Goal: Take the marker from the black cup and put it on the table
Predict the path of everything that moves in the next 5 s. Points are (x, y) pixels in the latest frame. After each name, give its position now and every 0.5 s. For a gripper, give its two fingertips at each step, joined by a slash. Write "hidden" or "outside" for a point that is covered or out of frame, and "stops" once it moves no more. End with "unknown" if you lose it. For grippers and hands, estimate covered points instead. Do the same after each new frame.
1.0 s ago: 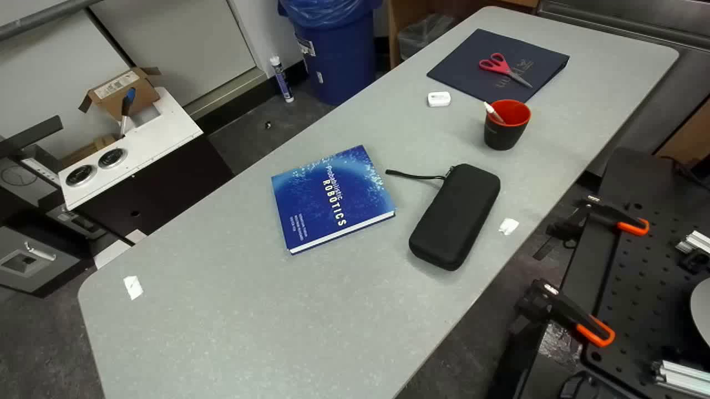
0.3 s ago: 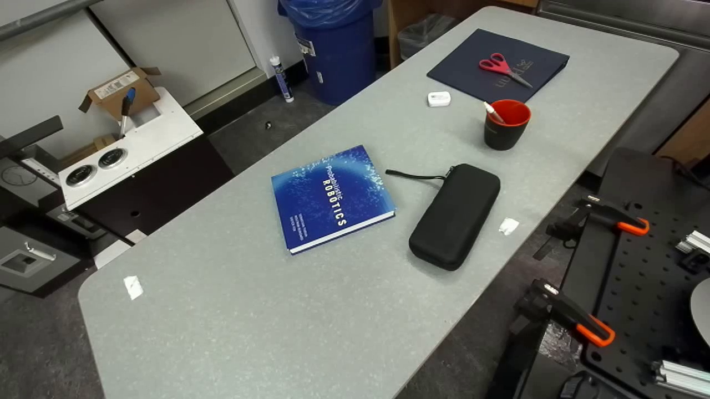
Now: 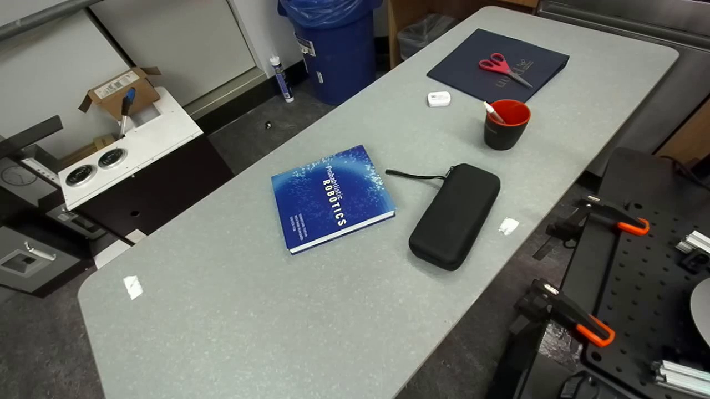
white marker: (498, 119) (498, 119) (498, 119) (498, 119) (498, 119) (498, 119) (498, 119) (499, 120) (499, 116) (496, 91) (481, 86)
gripper: outside (542, 17)/(517, 52) (535, 30)/(511, 63) (523, 63)/(498, 93) (504, 87)/(476, 114) (500, 95)/(470, 120) (505, 98)/(480, 119) (494, 104)/(487, 110) (490, 100)/(488, 102) (501, 72)/(499, 74) (462, 36)/(460, 38)

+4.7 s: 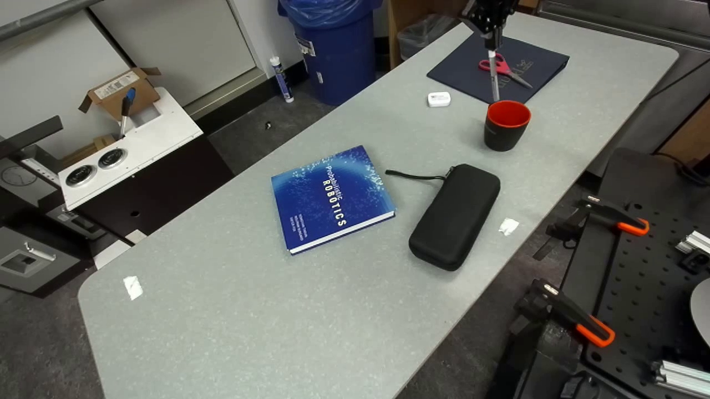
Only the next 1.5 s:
white marker: (494, 73) (470, 96) (447, 120) (428, 139)
gripper: (496, 45)/(494, 47) (435, 59)/(433, 60) (428, 107)/(426, 108) (429, 107)/(420, 111)

